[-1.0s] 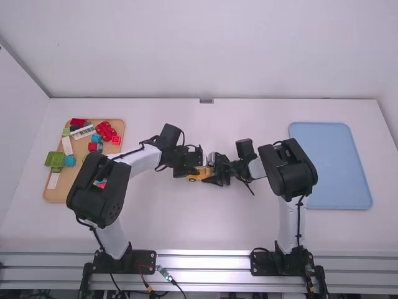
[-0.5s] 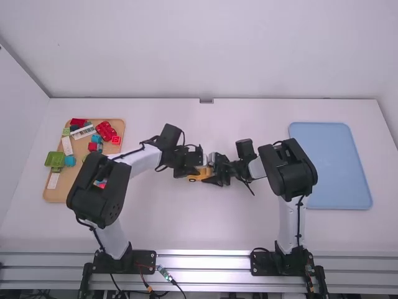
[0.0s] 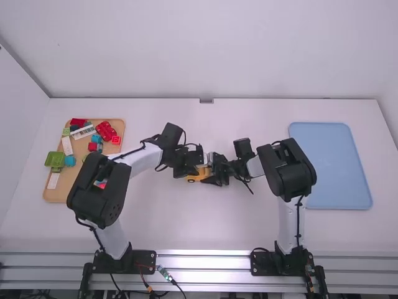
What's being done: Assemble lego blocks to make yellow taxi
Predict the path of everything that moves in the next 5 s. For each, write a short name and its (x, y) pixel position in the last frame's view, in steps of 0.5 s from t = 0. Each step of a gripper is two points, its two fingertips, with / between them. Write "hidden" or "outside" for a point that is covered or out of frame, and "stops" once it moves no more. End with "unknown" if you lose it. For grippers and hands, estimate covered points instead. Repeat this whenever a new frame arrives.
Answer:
yellow lego taxi: (198, 173) (198, 174) (198, 174) (198, 174) (198, 173) (198, 173) (197, 173) (197, 173) (197, 173) (200, 169) (232, 151)
robot's left gripper: (198, 168)/(198, 173) (199, 168)/(199, 174) (199, 168)/(199, 174) (197, 166)/(197, 189) (183, 143)/(187, 167) (181, 153)/(188, 176) (180, 158)/(187, 181) (168, 154)/(175, 177) (169, 154)/(176, 177) (169, 153)/(176, 176) (164, 154)/(174, 175)
robot's right gripper: (202, 180)/(202, 167) (201, 180)/(202, 167) (201, 180)/(202, 167) (200, 179)/(201, 166) (203, 181)/(204, 161) (206, 184)/(207, 163) (200, 184)/(200, 161) (199, 184)/(201, 162) (198, 181)/(199, 162) (198, 178)/(199, 166) (223, 150)/(230, 139)

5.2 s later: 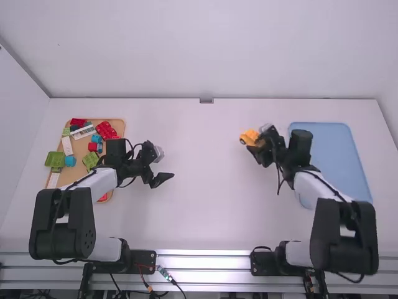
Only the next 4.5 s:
yellow lego taxi: (252, 140) (293, 155) (318, 170) (313, 167) stops
robot's left gripper: (164, 154)/(174, 174) (164, 149)/(175, 169) (164, 147)/(175, 166) (165, 148)/(175, 167) (157, 144)/(172, 158) (134, 143)/(158, 150) (131, 153)/(156, 162) (131, 182)/(150, 184) (129, 179)/(139, 179) (127, 171)/(130, 171)
robot's right gripper: (249, 146)/(260, 137) (312, 161)/(328, 163) (310, 173)/(325, 174) (303, 169)/(327, 171) (303, 168)/(330, 171) (281, 161)/(309, 159) (264, 163)/(291, 157) (265, 179)/(285, 177) (277, 175)/(288, 175) (284, 171)/(288, 172)

